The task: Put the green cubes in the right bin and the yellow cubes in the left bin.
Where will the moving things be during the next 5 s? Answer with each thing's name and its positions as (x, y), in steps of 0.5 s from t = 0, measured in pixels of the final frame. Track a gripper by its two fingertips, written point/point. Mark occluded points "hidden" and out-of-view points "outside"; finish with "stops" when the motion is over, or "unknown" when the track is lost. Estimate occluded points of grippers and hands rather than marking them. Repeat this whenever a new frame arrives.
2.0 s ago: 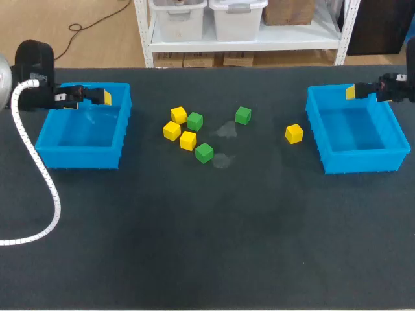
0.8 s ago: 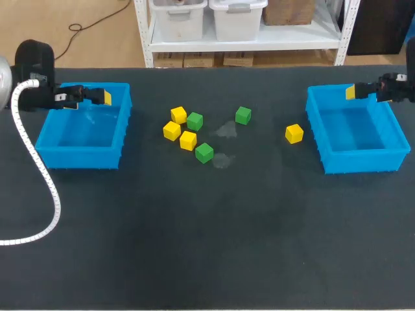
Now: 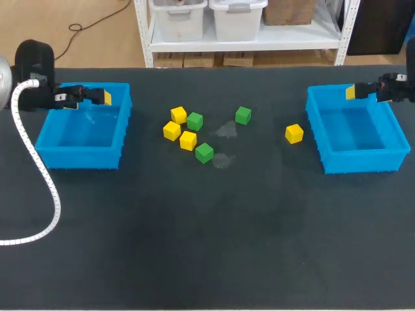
robot's right gripper: (349, 95)/(378, 98) (349, 95)/(378, 98) (349, 95)/(378, 98) (324, 74)/(353, 68) (280, 70)/(308, 56) (247, 90)/(272, 75) (239, 105)/(262, 89) (238, 116)/(259, 100) (237, 122)/(257, 105) (233, 123)/(252, 105) (240, 119)/(251, 109)

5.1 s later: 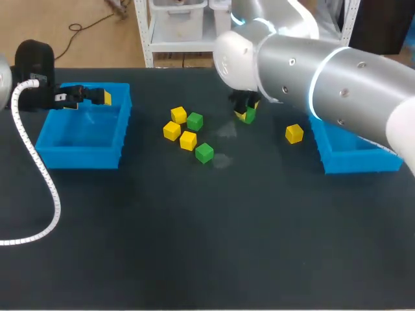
green cube: (248, 115) (269, 67) (344, 73) (359, 117) (368, 144) (368, 144) hidden hidden hidden (368, 144) (368, 144)
green cube: (204, 153) (204, 153) (204, 153) (204, 153) (204, 153) (204, 153) (205, 153) (206, 153) (215, 142) (264, 110) (328, 98)
robot's right gripper: (243, 117)/(251, 110) (265, 66)/(275, 60) (337, 74)/(350, 72) (347, 110)/(372, 107) (273, 105)/(306, 94) (216, 138)/(246, 123) (205, 150)/(233, 135) (197, 156)/(223, 139) (205, 152)/(216, 146) (250, 103)/(262, 98) (337, 94)/(351, 94)

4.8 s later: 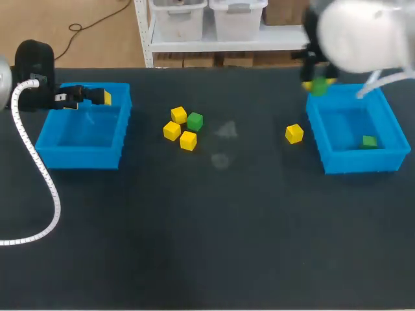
green cube: (318, 86) (342, 116) (356, 133) (356, 133) hidden hidden hidden hidden hidden (356, 133) (356, 133)
green cube: (195, 122) (195, 122) (195, 122) (195, 122) (195, 122) (195, 122) (195, 122) (207, 109) (226, 87) (246, 65) (292, 78)
robot's right gripper: (309, 87)/(322, 85) (346, 98)/(364, 99) (290, 76)/(327, 68) (207, 97)/(235, 77) (192, 113)/(216, 93) (190, 123)/(213, 103) (192, 129)/(214, 109) (189, 128)/(209, 108) (193, 122)/(200, 115) (213, 75)/(223, 69) (306, 59)/(319, 56)

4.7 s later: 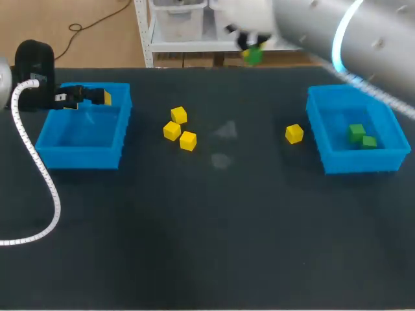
green cube: (254, 56) (318, 93) (351, 128) (340, 146) stops
yellow cube: (294, 133) (294, 133) (294, 133) (294, 133) (294, 133) (294, 133) (294, 133) (294, 133) (294, 133) (293, 133) (283, 122)
robot's left gripper: (77, 106)/(108, 102) (77, 106)/(108, 102) (77, 106)/(108, 102) (77, 106)/(108, 102) (99, 92)/(131, 101) (170, 87)/(195, 102) (228, 104)/(250, 120) (256, 115)/(279, 133) (275, 118)/(297, 135) (276, 121)/(299, 138) (280, 129)/(288, 135)
robot's right gripper: (248, 54)/(259, 49) (332, 85)/(345, 85) (356, 117)/(369, 118) (346, 117)/(382, 120) stops

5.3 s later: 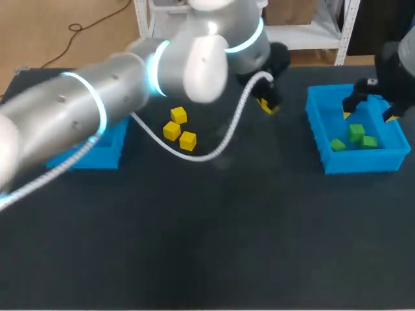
yellow cube: (269, 104) (182, 62) (147, 94) (112, 126) (99, 139) stops
yellow cube: (188, 141) (188, 141) (188, 141) (188, 141) (188, 141) (188, 141) (188, 141) (188, 141) (188, 141) (188, 141) (159, 110)
robot's left gripper: (263, 103)/(271, 110) (171, 62)/(181, 66) (80, 75)/(93, 77) (73, 99)/(93, 103) (122, 74)/(154, 87) (164, 97)/(182, 120) (179, 106)/(180, 134) (191, 127)/(176, 152) (200, 129)/(183, 151) (192, 134)/(182, 149) (193, 125)/(190, 133)

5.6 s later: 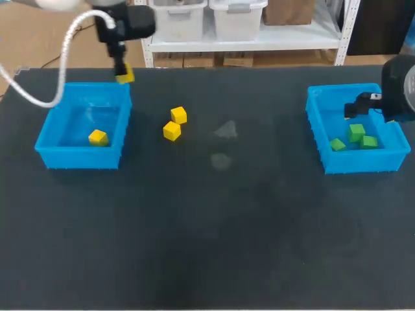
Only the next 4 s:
yellow cube: (125, 73) (92, 124) (80, 124) stops
yellow cube: (172, 131) (172, 131) (172, 131) (172, 131) (172, 131) (172, 131) (158, 89) (95, 82) (89, 121)
robot's left gripper: (118, 71)/(120, 80) (93, 86)/(99, 103) (135, 82)/(158, 103) (158, 114)/(188, 125) (156, 125)/(186, 137) (163, 131)/(179, 138) (151, 91)/(161, 97) (87, 83)/(99, 87) (81, 75)/(107, 84)

